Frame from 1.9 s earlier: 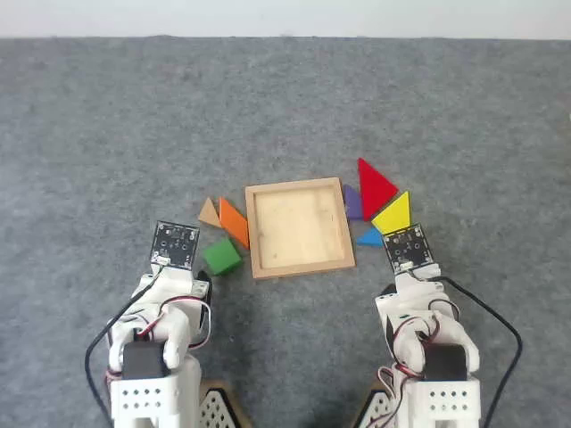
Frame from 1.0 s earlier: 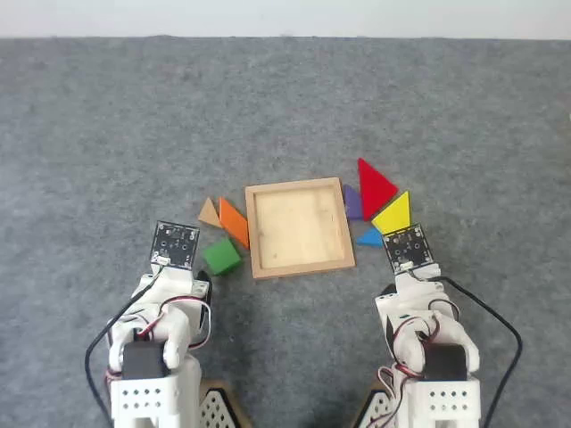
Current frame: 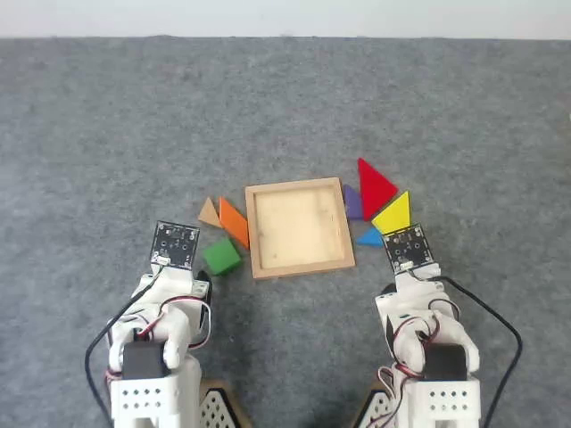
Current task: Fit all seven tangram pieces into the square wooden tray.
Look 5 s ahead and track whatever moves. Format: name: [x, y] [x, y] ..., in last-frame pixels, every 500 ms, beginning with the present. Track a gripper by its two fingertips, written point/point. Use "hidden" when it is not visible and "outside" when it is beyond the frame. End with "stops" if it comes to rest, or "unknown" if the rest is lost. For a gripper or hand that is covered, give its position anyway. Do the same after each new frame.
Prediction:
large yellow triangle: [396, 223] [396, 223] [396, 223] [396, 223] [397, 225] [395, 228] [392, 232] [390, 233] [358, 228] [294, 228] [282, 232]
right gripper: [390, 288]/[402, 285] [404, 290]/[419, 284] [406, 251]/[434, 236] [381, 233]/[416, 222] [370, 225]/[411, 217] [372, 223]/[409, 217] [378, 221]/[402, 218] [381, 218]/[399, 217] [348, 213]/[366, 211] [283, 213]/[301, 210] [269, 214]/[291, 210]

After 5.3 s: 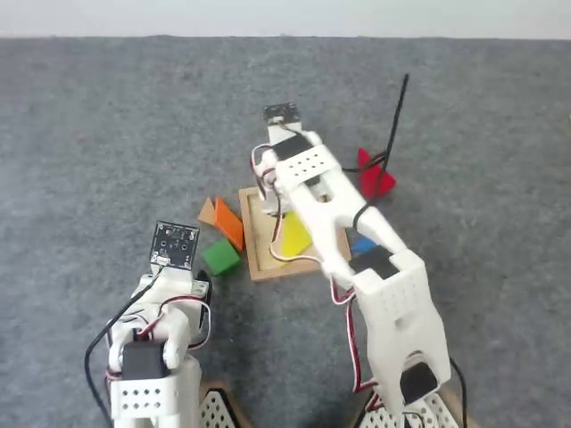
square wooden tray: [295, 228] [295, 228] [295, 228] [295, 228] [295, 228] [295, 228] [295, 229] [294, 230] [314, 249] [320, 252] [320, 252]
large yellow triangle: [297, 231] [294, 234] [289, 236] [282, 237] [270, 236] [267, 233] [268, 233] [269, 233] [287, 252] [293, 257] [293, 257]
purple triangle: [352, 202] hidden hidden hidden [352, 203] hidden hidden hidden hidden [371, 210] [371, 210]
right gripper: [280, 209]/[305, 203] [283, 213]/[305, 207] [281, 221]/[299, 215] [276, 230]/[291, 223] [256, 241]/[269, 233] [303, 239]/[317, 234] [323, 244]/[337, 240] [334, 251]/[347, 247] [356, 269]/[369, 266] [360, 265]/[374, 261] [354, 214]/[375, 211]

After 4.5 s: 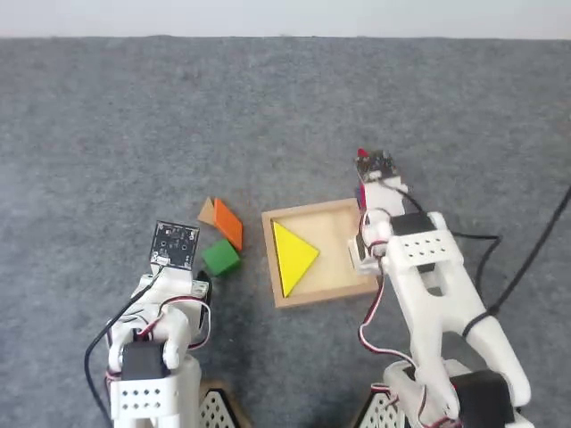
large red triangle: [372, 181] [372, 181] [372, 181] [377, 179] [406, 179] [448, 183] [446, 181] [328, 191] [306, 208] [308, 221] [310, 224]
right gripper: [360, 265]/[374, 261] [354, 214]/[375, 211] [350, 184]/[382, 180] [358, 182]/[391, 180] [390, 184]/[415, 185] [433, 190]/[452, 195] [430, 189]/[450, 194] [323, 208]/[339, 202] [303, 227]/[319, 218] [306, 240]/[322, 231] [308, 243]/[323, 233]

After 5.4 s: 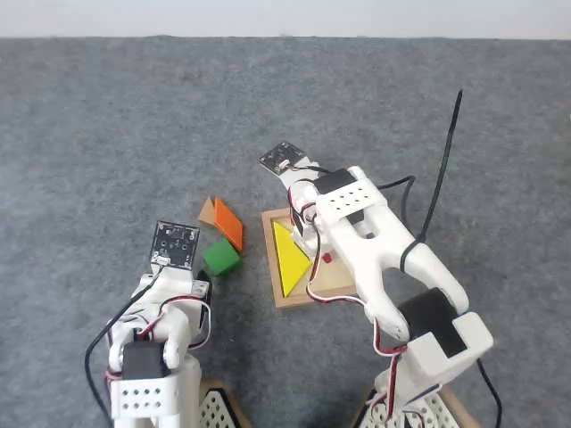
large red triangle: [312, 227] [313, 229] [319, 225] [326, 222] [319, 241] [311, 260] [317, 268] [313, 264] [314, 258] [320, 259] [322, 261]
right gripper: [310, 245]/[325, 235] [312, 246]/[326, 235] [314, 239]/[330, 230] [316, 233]/[334, 225] [322, 245]/[333, 231] [327, 257]/[331, 236] [337, 263]/[343, 248] [333, 269]/[341, 257] [330, 252]/[339, 241] [337, 247]/[347, 237] [322, 257]/[332, 247]

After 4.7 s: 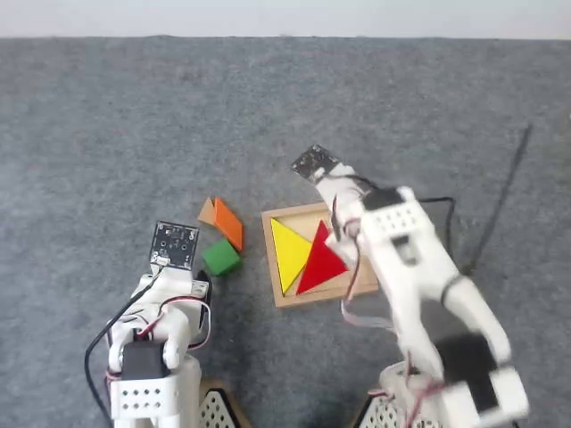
large red triangle: [322, 261] [322, 261] [329, 245] [330, 242] [324, 236] [317, 228] stops
left gripper: [189, 280]/[202, 276] [189, 280]/[202, 276] [189, 280]/[202, 276] [189, 280]/[202, 276] [189, 280]/[202, 276] [189, 280]/[202, 276] [189, 280]/[202, 276] [189, 280]/[202, 276] [189, 280]/[202, 276] [199, 278]/[221, 281] [180, 269]/[213, 292]
right gripper: [341, 250]/[352, 240] [310, 262]/[319, 252] [332, 229]/[343, 222] [333, 244]/[346, 237] [327, 245]/[339, 238] [321, 236]/[332, 229] [343, 240]/[356, 235] [369, 255]/[383, 251] [391, 275]/[405, 272] [414, 298]/[428, 297] [415, 307]/[429, 304]

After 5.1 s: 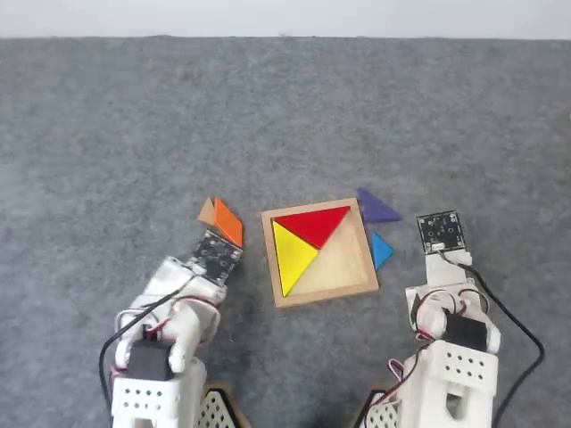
square wooden tray: [320, 252] [320, 252] [320, 252] [320, 252] [320, 252] [320, 252] [320, 252] [322, 254] [327, 263] stops
large yellow triangle: [293, 256] [293, 256] [293, 256] [293, 256] [293, 256] [293, 256] [293, 256] [294, 259] [302, 272] stops
large red triangle: [315, 225] [315, 225] [315, 225] [315, 225] [315, 225] [315, 225] [315, 225] [315, 227] [315, 236] stops
orange parallelogram: [228, 224] [228, 224] [230, 223] [235, 217] [234, 207] [237, 201] [228, 198] [232, 211] [234, 241] [228, 236] [223, 231]
green square: hidden [221, 257] [221, 257] [221, 257] [221, 257] [221, 257] [221, 257] [220, 259] [213, 268] stops
left gripper: [174, 267]/[209, 294] [143, 223]/[180, 246] [182, 209]/[215, 222] [213, 215]/[245, 227] [217, 197]/[249, 210] [224, 187]/[253, 202] [220, 192]/[239, 206] [227, 205]/[240, 219] [229, 233]/[237, 249] [224, 231]/[233, 248] [221, 226]/[229, 242]

